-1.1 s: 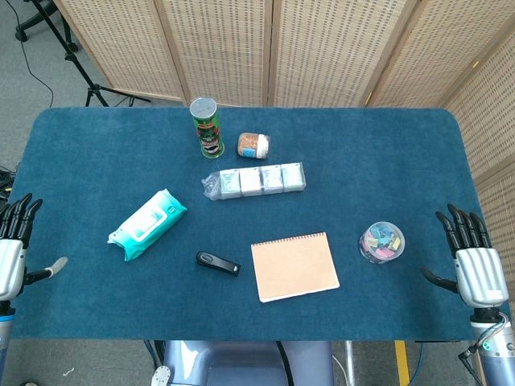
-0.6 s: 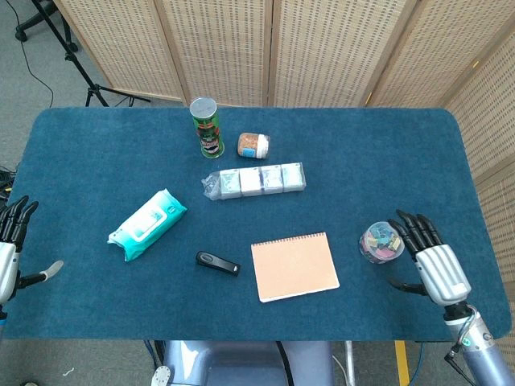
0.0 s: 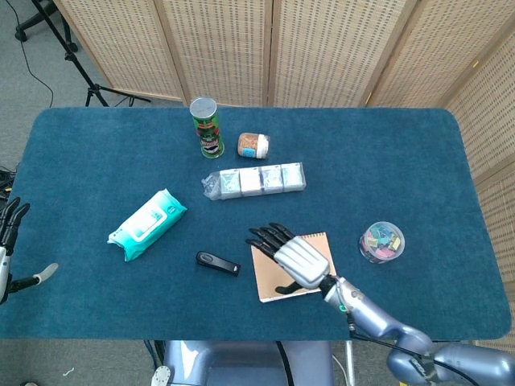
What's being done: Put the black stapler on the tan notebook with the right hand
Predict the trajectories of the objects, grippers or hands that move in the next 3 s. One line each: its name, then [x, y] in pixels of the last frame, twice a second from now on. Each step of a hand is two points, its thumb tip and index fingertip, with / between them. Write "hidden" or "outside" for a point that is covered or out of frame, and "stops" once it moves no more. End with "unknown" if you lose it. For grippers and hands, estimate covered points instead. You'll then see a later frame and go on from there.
black stapler: [218, 263] [218, 263] [218, 263] [217, 261] [270, 253] [291, 255] [291, 257]
left robot hand: [56, 265]/[29, 204] [51, 261]/[23, 200] [50, 261]/[21, 199] [56, 262]/[31, 201] [70, 267]/[51, 206] [73, 267]/[55, 207] [68, 268]/[47, 207]
right robot hand: [276, 289]/[246, 240] [226, 283]/[196, 237] [228, 277]/[210, 250] [224, 272]/[212, 251] [273, 262]/[267, 244] [294, 262]/[290, 246] [303, 266]/[286, 213]

